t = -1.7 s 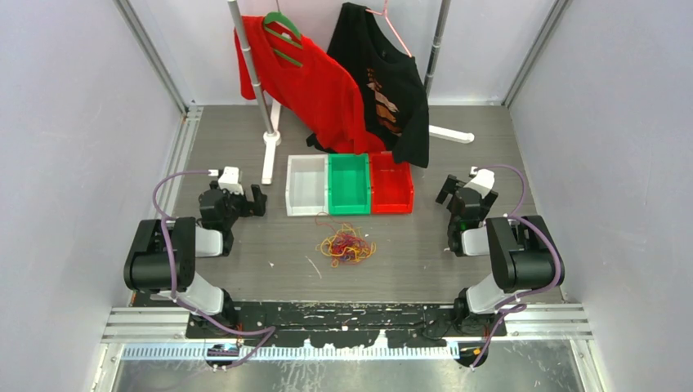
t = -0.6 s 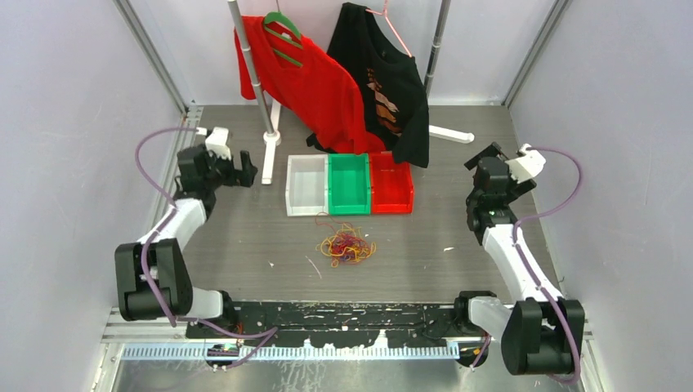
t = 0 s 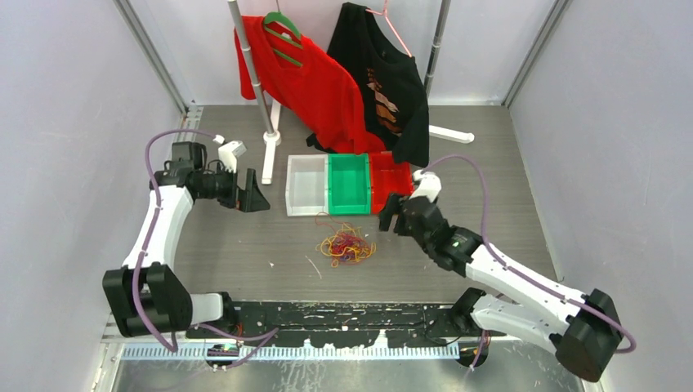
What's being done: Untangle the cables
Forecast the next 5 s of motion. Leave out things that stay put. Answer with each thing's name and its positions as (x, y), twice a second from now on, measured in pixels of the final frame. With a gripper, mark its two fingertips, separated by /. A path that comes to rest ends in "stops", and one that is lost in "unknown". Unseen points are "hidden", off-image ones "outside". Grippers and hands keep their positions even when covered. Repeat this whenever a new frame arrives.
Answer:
red cable: (344, 244) (344, 244) (341, 246) (338, 248) (336, 247) (332, 246) (326, 247) (321, 247) (318, 246) (315, 246) (305, 230)
yellow cable: (348, 247) (348, 247) (344, 249) (341, 251) (337, 251) (332, 251) (327, 251) (319, 252) (316, 253) (313, 253) (304, 248)
purple cable: (346, 246) (346, 246) (343, 248) (341, 250) (338, 250) (333, 248) (327, 248) (320, 246) (317, 248) (315, 251) (305, 249)
robot's left gripper: (250, 199)/(270, 206) (284, 214)/(303, 224) (305, 222)/(324, 225) (319, 225)/(328, 227) (320, 220)/(321, 220) (317, 223)/(318, 224) (316, 217)/(316, 217) (310, 218)/(310, 218) (308, 214)/(309, 214) (307, 211)/(308, 211) (304, 184)/(305, 184)
robot's right gripper: (381, 213)/(407, 215) (358, 235)/(380, 232) (348, 241)/(365, 239) (345, 244)/(360, 242) (345, 237)/(367, 234) (327, 217)/(352, 212) (315, 220)/(339, 215) (326, 218)/(350, 214) (313, 226)/(336, 222) (302, 220)/(325, 217) (306, 228)/(327, 225)

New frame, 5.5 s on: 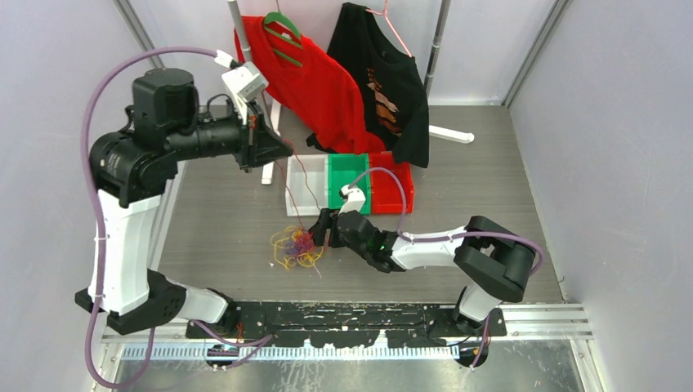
red cable: (300, 209) (279, 171) (245, 133) (200, 131) (274, 221) (293, 246) (269, 249) (270, 250) stops
yellow cable: (296, 248) (313, 254) (333, 260) (344, 261) (351, 259) (347, 262) (348, 264) (353, 273) (350, 274) (345, 275) (340, 275)
purple cable: (300, 245) (322, 246) (344, 246) (354, 245) (356, 244) (350, 247) (349, 251) (353, 259) (348, 260) (342, 261) (336, 262)
robot's left gripper: (293, 148)/(293, 149) (261, 100)/(262, 101) (168, 32)/(170, 33) (74, 2)/(77, 3) (233, 189)/(234, 189) (264, 223)/(280, 252) (303, 209)/(313, 238) (315, 222)/(323, 247) (326, 218)/(322, 240) (329, 224)/(322, 245) (327, 238)/(326, 242)
robot's right gripper: (310, 230)/(331, 228) (326, 237)/(346, 235) (342, 242)/(359, 241) (354, 241)/(371, 241) (362, 240)/(366, 240) (355, 241)/(356, 240) (354, 240)/(355, 240) (359, 255)/(360, 255) (348, 250)/(349, 249) (340, 254)/(341, 253) (338, 251)/(339, 250)

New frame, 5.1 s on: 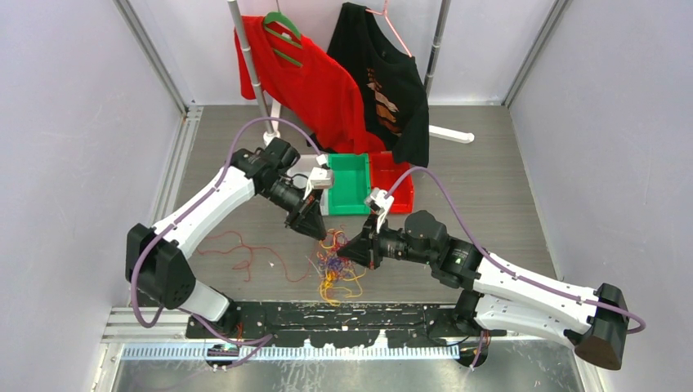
red cable: (265, 253) (265, 250) (264, 247) (264, 246) (263, 242) (286, 231) (267, 210) (258, 217) (259, 245) (258, 267) (257, 266)
yellow cable: (339, 275) (339, 264) (339, 253) (336, 247) (325, 237) (336, 221) (348, 233) (355, 240) stops
purple cable: (335, 262) (331, 253) (327, 243) (322, 240) (316, 229) (334, 223) (349, 224) (359, 227) stops
robot's left gripper: (326, 237)/(326, 239) (307, 214)/(307, 215) (305, 213)/(305, 214) (306, 214)/(306, 215) (305, 206)/(305, 207) (288, 185)/(289, 187) (257, 159)/(257, 160) (235, 138)/(236, 139) (248, 237)/(249, 238) (249, 251)/(252, 269) (261, 246)/(262, 271)
robot's right gripper: (338, 251)/(339, 250) (350, 246)/(361, 238) (336, 226)/(359, 212) (306, 216)/(327, 204) (299, 214)/(316, 205) (331, 231)/(344, 227) (353, 240)/(363, 239) (360, 240)/(377, 238) (359, 226)/(384, 222) stops

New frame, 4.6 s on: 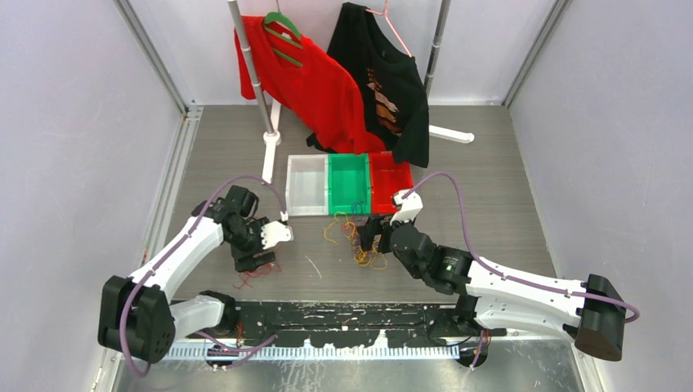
red cable: (258, 267) (258, 264) (268, 247) (284, 216) (306, 171) (312, 154) (311, 147) (310, 142) (308, 137) (305, 117) (305, 143)
robot's left gripper: (251, 248)/(254, 270) (261, 249)/(262, 271) (264, 245)/(264, 245) (273, 184)/(273, 184) (288, 119)/(288, 120) (293, 107)/(294, 108) (284, 93)/(285, 94) (282, 97)/(283, 98) (283, 97)/(284, 98) (279, 90)/(280, 91) (283, 114)/(283, 115)
robot's right gripper: (359, 227)/(385, 222) (358, 230)/(382, 224) (364, 225)/(377, 223) (368, 219)/(378, 218) (350, 221)/(374, 216) (314, 208)/(329, 202) (314, 172)/(314, 172) (305, 154)/(305, 154) (301, 127)/(302, 127) (301, 107)/(301, 107) (304, 130)/(304, 130)

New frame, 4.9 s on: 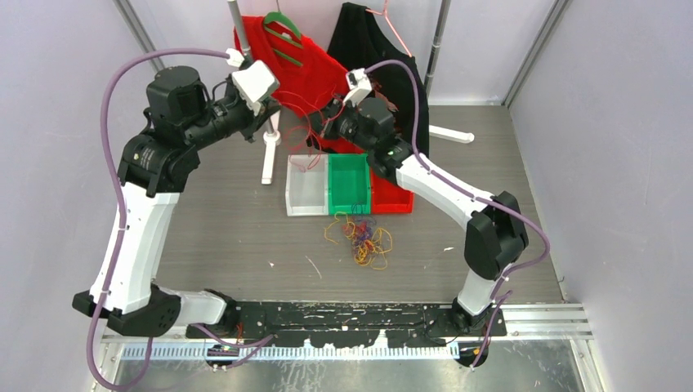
red cable: (305, 133) (304, 170) (306, 181) (311, 179) (317, 179) (320, 182) (322, 188) (323, 191) stops
white bin: (306, 185) (306, 185) (315, 186) stops
green bin: (349, 184) (349, 184) (357, 185) stops
red bin: (391, 183) (391, 183) (399, 184) stops
robot's left gripper: (280, 103)/(281, 104) (286, 138)/(286, 139) (283, 134)/(283, 135) (286, 129)/(287, 130) (302, 129)/(302, 130) (315, 153)/(315, 153) (312, 175)/(313, 175) (303, 171)/(317, 194) (315, 168)/(326, 191) (324, 186)/(325, 190) (323, 176)/(323, 177)
robot's right gripper: (303, 118)/(303, 118) (301, 160)/(302, 160) (307, 183)/(328, 178) (317, 181)/(339, 178) (350, 184)/(364, 183) (378, 187)/(392, 188) (384, 191)/(397, 193) (382, 196)/(393, 197) stops

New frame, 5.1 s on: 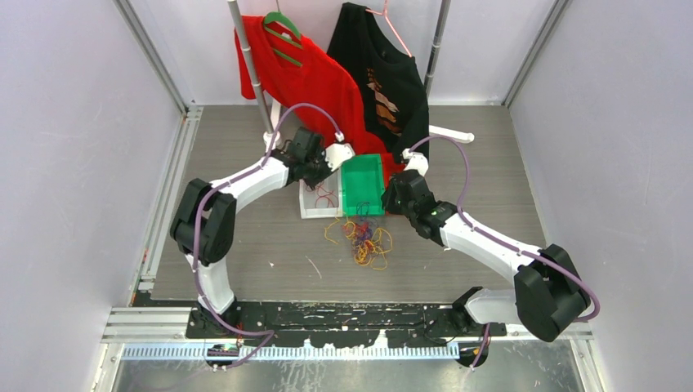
red cable: (323, 194) (324, 194) (325, 193) (322, 191) (315, 189) (312, 186) (307, 182) stops
white bin: (321, 186) (321, 186) (321, 186) (318, 184) (310, 183) (307, 183) (304, 181) stops
green bin: (363, 185) (363, 185) (362, 183) (358, 182) (351, 184) (348, 184) (344, 182) stops
red bin: (405, 184) (405, 184) (405, 181) (401, 181) (394, 185) (390, 186) (386, 184) stops
robot's left gripper: (322, 179)/(323, 179) (317, 182)/(327, 202) (307, 154)/(321, 174) (299, 169)/(311, 187) (287, 166)/(298, 185) (280, 163)/(298, 188) (275, 176)/(292, 201) (277, 183)/(293, 208) (276, 191)/(292, 215) (275, 195)/(291, 219) (276, 203)/(289, 228)
robot's right gripper: (383, 197)/(389, 198) (383, 198)/(388, 198) (382, 199)/(387, 199) (380, 205)/(383, 205) (362, 199)/(371, 198) (365, 206)/(376, 205) (361, 197)/(368, 195) (356, 200)/(378, 195) (382, 238)/(402, 240) (380, 244)/(381, 244) (366, 213)/(366, 213)

